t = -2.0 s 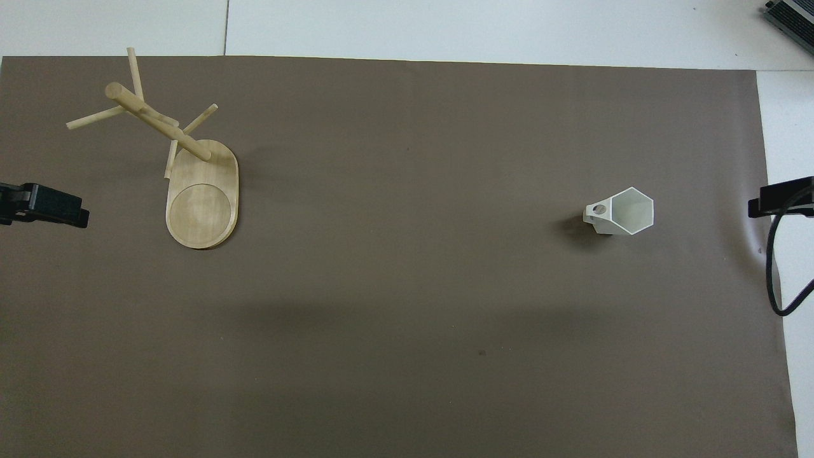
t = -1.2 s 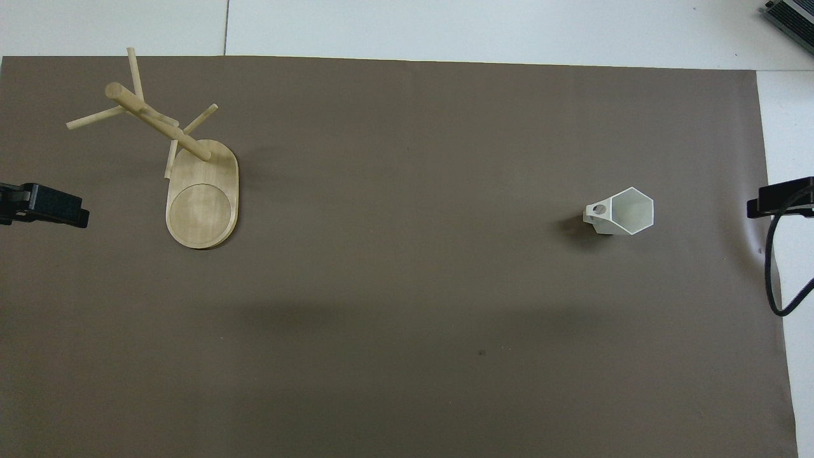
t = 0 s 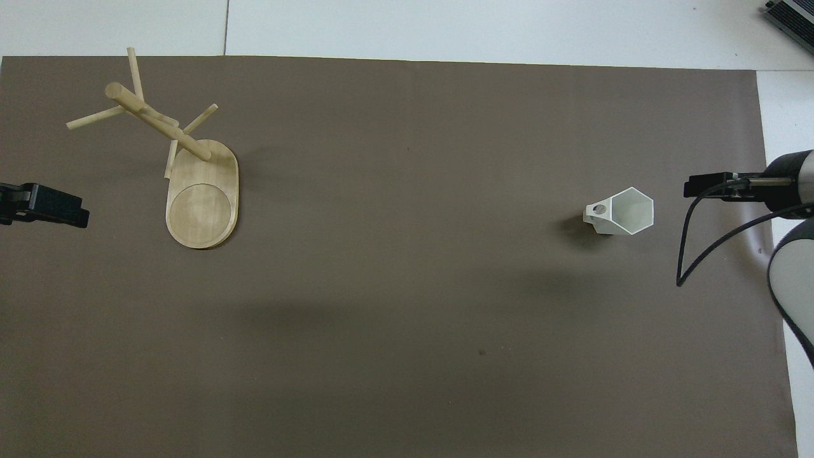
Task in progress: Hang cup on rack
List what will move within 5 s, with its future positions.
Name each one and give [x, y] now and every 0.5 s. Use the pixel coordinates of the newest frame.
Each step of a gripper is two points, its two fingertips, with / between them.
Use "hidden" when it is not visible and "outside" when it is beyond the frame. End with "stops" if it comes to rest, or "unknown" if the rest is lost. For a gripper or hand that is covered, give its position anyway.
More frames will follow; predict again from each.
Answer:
white hexagonal cup: [621, 211] [621, 211] [621, 211] [621, 211] [621, 211] [621, 211] [621, 211] [613, 208] [601, 201] [561, 184] [474, 174]
robot's right gripper: [747, 193]/[687, 189] [701, 191]/[649, 188] [676, 193]/[628, 191] [669, 192]/[622, 193] [665, 192]/[622, 192] [658, 193]/[623, 193] [644, 204]/[623, 205] [632, 204]/[630, 204] [628, 201]/[625, 201] [600, 179]/[597, 179] [495, 173]/[492, 173]

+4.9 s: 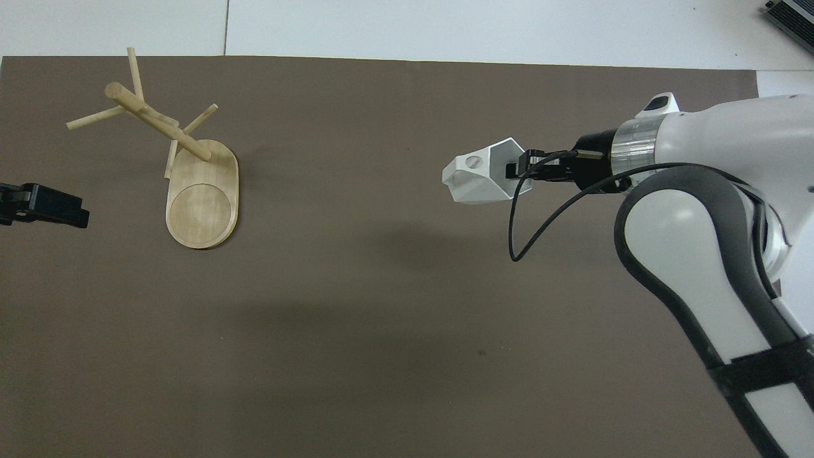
white hexagonal cup: [488, 173] [395, 182] [339, 194] [304, 204] [296, 206] [289, 205] [276, 208] [271, 212] [270, 212] [268, 212] [261, 211]
robot's left gripper: [82, 219]/[11, 217] [82, 220]/[11, 218] [83, 215]/[12, 229] [130, 188]/[79, 234] [159, 142]/[144, 212] [199, 152]/[196, 219] [245, 182]/[234, 249] [247, 190]/[236, 257] [248, 192]/[244, 247] [248, 194]/[244, 241] [239, 194]/[237, 242]
robot's right gripper: [511, 172]/[508, 171] [424, 182]/[422, 181] [370, 194]/[367, 193] [331, 202]/[328, 202] [326, 202]/[323, 202] [322, 203]/[319, 203] [303, 204]/[300, 204] [302, 207]/[299, 207] [302, 209]/[299, 209] [301, 208]/[298, 208] [316, 208]/[286, 205]

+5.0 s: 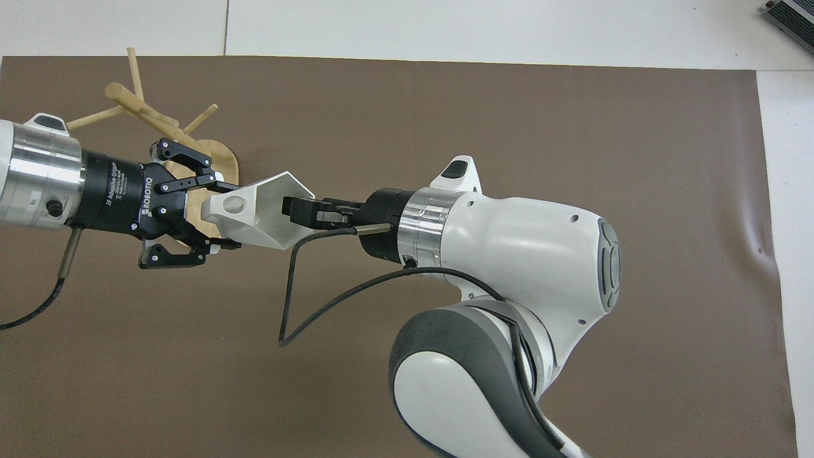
white hexagonal cup: [261, 211] [253, 185] [240, 166] [228, 150] [220, 137] [214, 131] [200, 127] [185, 125] [181, 124] stops
robot's left gripper: [239, 194]/[237, 242] [230, 183]/[234, 227] [215, 175]/[233, 210] [204, 168]/[229, 193] [202, 160]/[230, 178] [196, 154]/[225, 169] [189, 154]/[219, 164] [174, 152]/[203, 159] stops
robot's right gripper: [315, 208]/[286, 205] [338, 205]/[285, 200] [432, 168]/[384, 165] [548, 150]/[498, 152] [645, 163]/[592, 166] [691, 180]/[636, 182] [739, 191]/[678, 191] [766, 203]/[700, 203] [785, 207]/[718, 204] [794, 208]/[728, 204] [794, 208]/[728, 204]

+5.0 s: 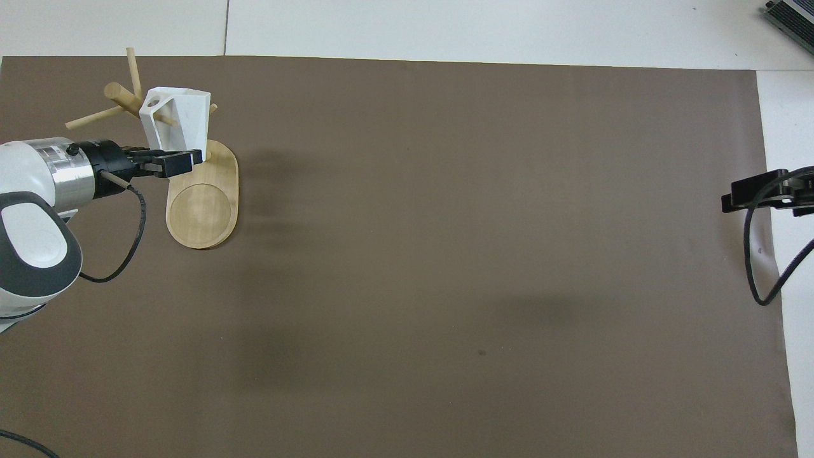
robot's left gripper: [171, 153]/[200, 155] [167, 153]/[196, 155] [167, 153]/[196, 156] [159, 154]/[195, 158] [143, 153]/[187, 162] [131, 159]/[171, 187] [126, 165]/[144, 222] [126, 162]/[107, 223] [127, 177]/[73, 216] [110, 200]/[40, 207] [95, 220]/[24, 217]
robot's right gripper: [794, 208]/[728, 204] [796, 208]/[730, 204] [804, 209]/[737, 204] [808, 210]/[742, 204] [810, 198]/[743, 192] outside/[747, 189] stops

